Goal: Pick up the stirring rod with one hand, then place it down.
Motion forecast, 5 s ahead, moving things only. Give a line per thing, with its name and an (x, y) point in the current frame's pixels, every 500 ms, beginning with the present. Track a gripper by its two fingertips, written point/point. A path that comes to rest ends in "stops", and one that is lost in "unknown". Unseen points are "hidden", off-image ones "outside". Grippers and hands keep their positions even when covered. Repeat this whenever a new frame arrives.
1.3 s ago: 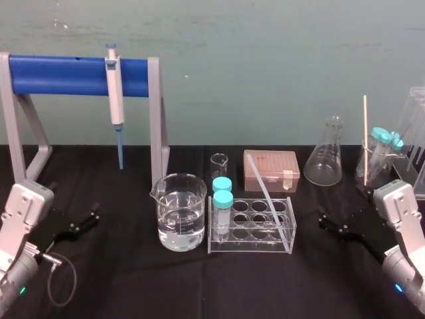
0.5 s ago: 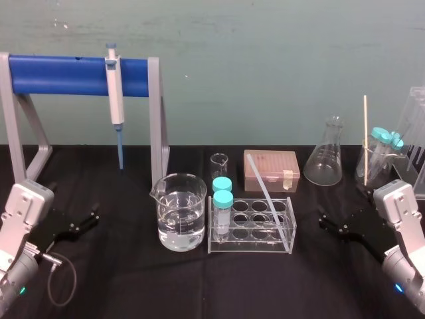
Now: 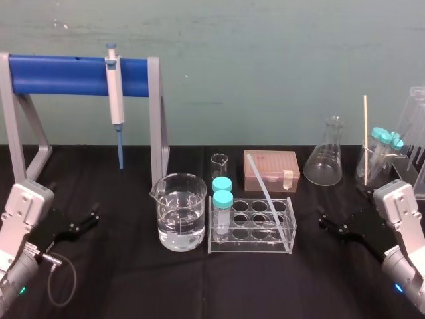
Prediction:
robot's right gripper: (319, 206)/(355, 187) (319, 206)/(355, 187) (319, 206)/(355, 187) (317, 204)/(353, 184) (297, 195)/(330, 172) (279, 188)/(309, 164) (272, 183)/(298, 159) (257, 181)/(279, 157) (246, 180)/(264, 158) (240, 182)/(258, 159) (241, 181)/(259, 159)

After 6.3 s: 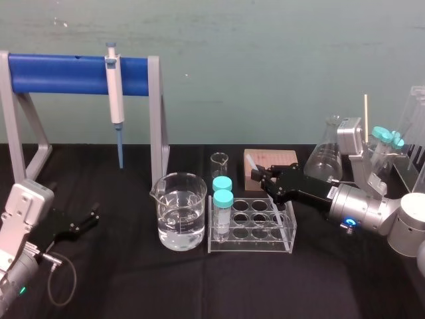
white translucent stirring rod: (271, 201) (271, 193) (273, 175) (281, 165) (286, 169) stops
robot's right gripper: (251, 171)/(253, 169) (252, 166)/(254, 164) (253, 145)/(255, 142) (267, 134)/(270, 131) (276, 139)/(278, 136) stops

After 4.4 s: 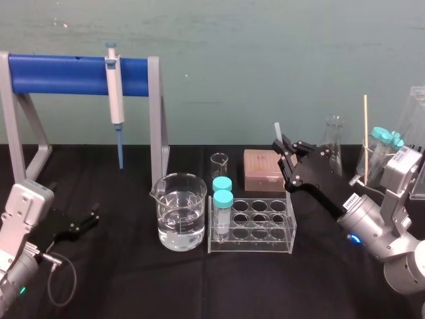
white translucent stirring rod: (286, 171) (286, 171) (286, 171) (282, 171) (277, 173) (275, 180) (274, 189) (273, 192) (269, 200) stops
robot's right gripper: (275, 140)/(278, 137) (275, 140)/(278, 137) (275, 140)/(278, 137) (271, 140)/(274, 138) (268, 143)/(271, 141) (267, 151)/(269, 149) (265, 162)/(267, 160) (265, 161)/(267, 160) (259, 162)/(269, 155) (253, 167)/(275, 150) (252, 166)/(278, 147)

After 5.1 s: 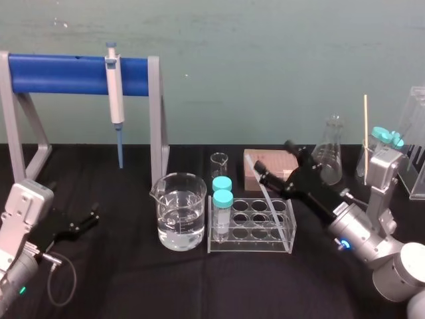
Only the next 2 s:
robot's right gripper: (256, 161)/(284, 143) (301, 147)/(336, 141) (316, 169)/(349, 169) stops

